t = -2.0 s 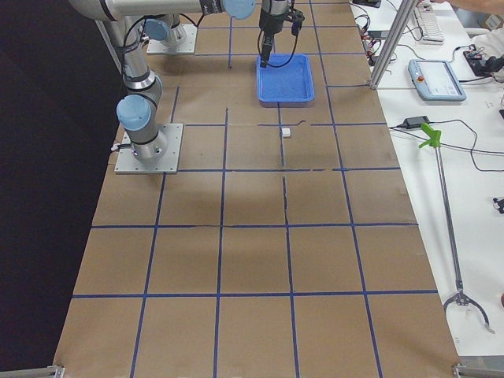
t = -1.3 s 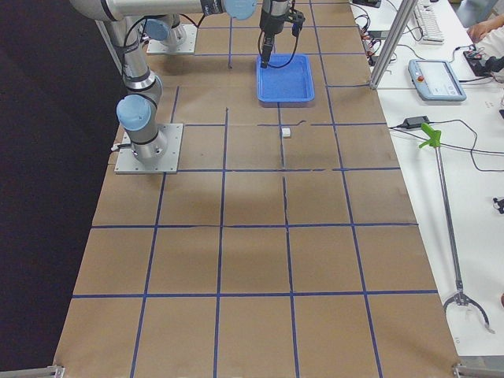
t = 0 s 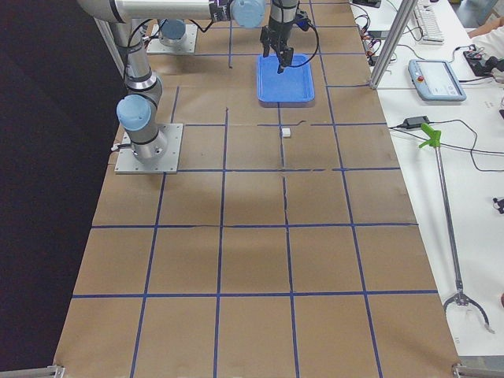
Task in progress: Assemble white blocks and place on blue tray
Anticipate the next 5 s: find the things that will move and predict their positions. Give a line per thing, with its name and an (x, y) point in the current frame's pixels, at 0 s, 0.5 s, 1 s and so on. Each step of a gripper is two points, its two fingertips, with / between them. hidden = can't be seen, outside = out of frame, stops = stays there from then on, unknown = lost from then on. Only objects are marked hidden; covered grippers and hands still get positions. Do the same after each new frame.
white block: hidden hidden hidden (277, 31) (278, 25) (280, 35) (279, 54) (279, 66) (281, 72) (281, 76) (280, 77)
robot's left gripper: (286, 7)/(287, 16) (282, 20)/(282, 29) (278, 24)/(278, 32) (277, 26)/(277, 33) (277, 25)/(278, 28) (282, 28)/(281, 32) (280, 51)/(277, 55) (280, 65)/(275, 67) (286, 72)/(279, 73) (284, 78)/(278, 78) (282, 80)/(275, 80)
robot's right gripper: (266, 58)/(280, 73) (271, 75)/(294, 82) (278, 91)/(302, 94) (277, 103)/(300, 105) (277, 122)/(298, 119) (276, 130)/(296, 127) (275, 133)/(294, 131) (276, 131)/(295, 129) (279, 130)/(294, 129) stops

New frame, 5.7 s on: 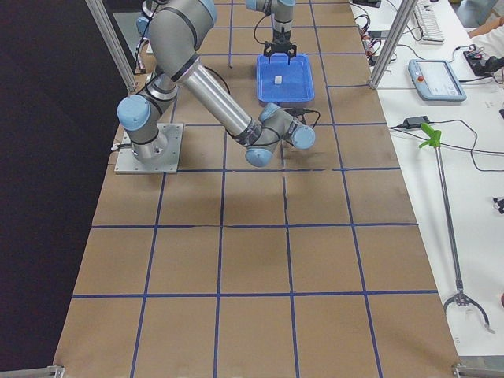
robot's left gripper: (288, 63)/(270, 62) (280, 20)/(262, 21) outside outside outside stops
robot's right gripper: (285, 130)/(292, 129) (288, 117)/(296, 117) (288, 96)/(296, 97) (287, 78)/(295, 79) (283, 78)/(290, 78) (278, 83)/(285, 83) stops

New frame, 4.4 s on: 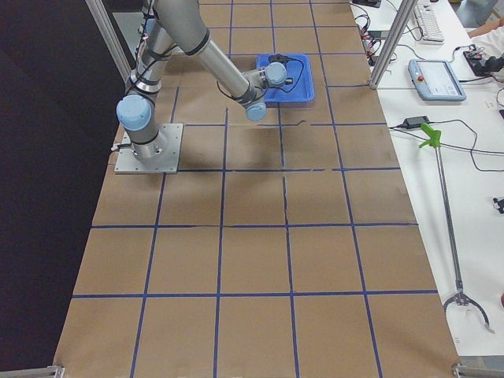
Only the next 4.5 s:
robot's right gripper: (275, 82)/(281, 83) (275, 82)/(281, 83) (274, 82)/(282, 82) (274, 82)/(283, 82) (278, 77)/(292, 79) (289, 67)/(308, 72) (293, 60)/(310, 71) (285, 52)/(298, 67) (275, 45)/(280, 61) (266, 40)/(267, 56)

